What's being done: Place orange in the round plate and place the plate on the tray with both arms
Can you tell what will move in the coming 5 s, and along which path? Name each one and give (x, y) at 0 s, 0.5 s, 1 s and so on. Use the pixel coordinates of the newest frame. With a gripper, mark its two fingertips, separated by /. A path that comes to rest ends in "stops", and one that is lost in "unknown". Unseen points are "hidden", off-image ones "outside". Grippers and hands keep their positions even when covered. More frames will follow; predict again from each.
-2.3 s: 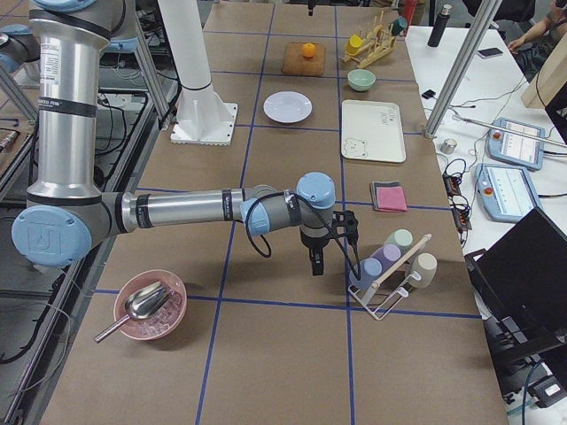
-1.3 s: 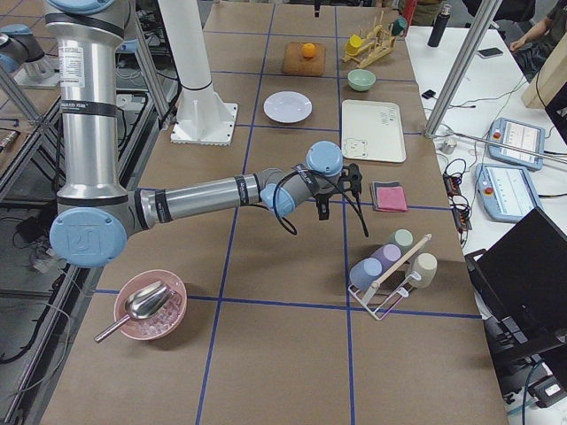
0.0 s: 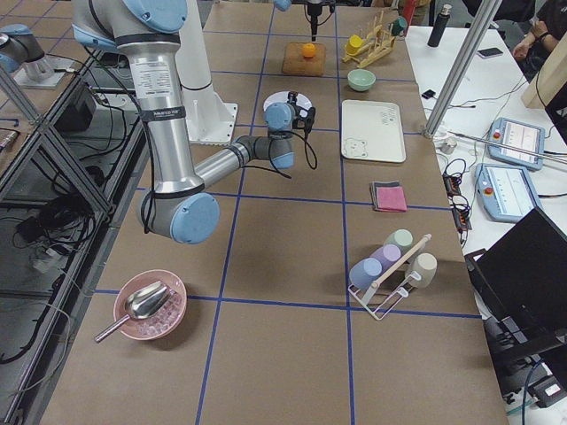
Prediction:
orange: (308, 50) (308, 50) (308, 50) (308, 50) (308, 50) (314, 54) (310, 66) (297, 84) (290, 96) (288, 103) (288, 104)
left gripper: (292, 113)/(292, 120) (290, 111)/(290, 118) (287, 108)/(287, 116) (287, 108)/(287, 116) (287, 108)/(287, 116) (283, 105)/(283, 113) (281, 106)/(281, 114) (282, 111)/(282, 119) stops
right gripper: (314, 42)/(314, 36) (312, 47)/(312, 41) (311, 52)/(311, 46) (311, 54)/(311, 47) (311, 55)/(311, 48) (317, 59)/(317, 51) (313, 70)/(313, 63) (301, 88)/(300, 81) (293, 99)/(293, 92) (290, 106)/(290, 99) (291, 101)/(291, 94)

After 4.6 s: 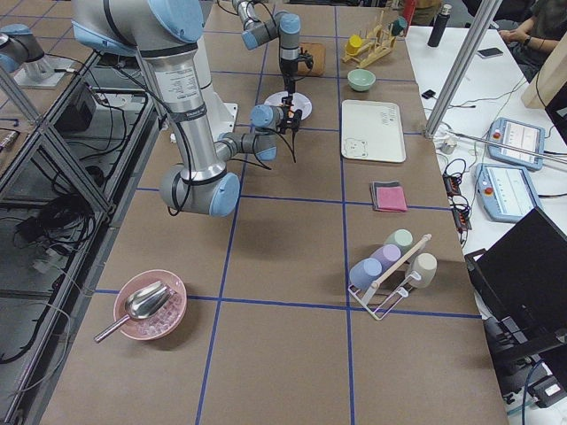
orange: (288, 104) (288, 104) (288, 104) (288, 104) (292, 97) (309, 92) (343, 89) (373, 89) (377, 102) (380, 114) (379, 116)
round white plate: (288, 107) (288, 107) (288, 106) (288, 105) (289, 99) (304, 94) (336, 89) (365, 87) (369, 103) (372, 116) (371, 119)
left gripper: (283, 113)/(283, 121) (283, 114)/(283, 120) (283, 114)/(283, 119) (283, 113)/(283, 117) (283, 107)/(283, 110) (295, 100)/(295, 104) (325, 94)/(325, 98) (351, 91)/(351, 95) (356, 102)/(355, 106) (359, 113)/(358, 116) (353, 124)/(352, 125)
right gripper: (290, 107)/(290, 100) (291, 100)/(291, 93) (292, 92)/(292, 86) (294, 85)/(294, 79) (297, 76)/(297, 70) (301, 65)/(301, 59) (307, 50)/(307, 45) (312, 36)/(312, 32) (313, 35)/(313, 31) stops

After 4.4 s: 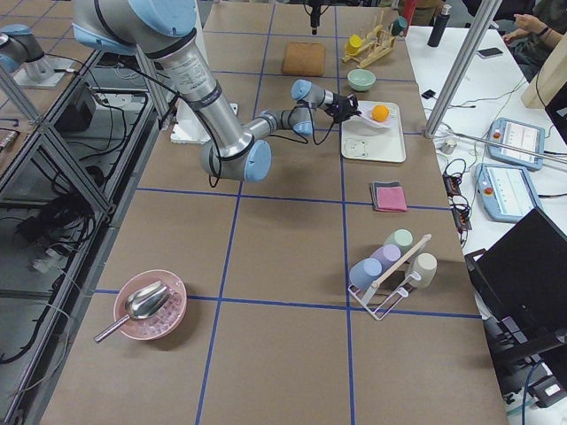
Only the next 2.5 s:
left gripper: (360, 112)/(359, 115) (354, 122)/(353, 123) (349, 133)/(346, 132) (343, 147)/(341, 144) (341, 185)/(339, 182) (339, 223)/(337, 219)
right gripper: (315, 35)/(315, 31) (316, 33)/(316, 29) (318, 31)/(318, 28) (319, 29)/(319, 26) (318, 22)/(318, 19) (317, 14)/(317, 12)

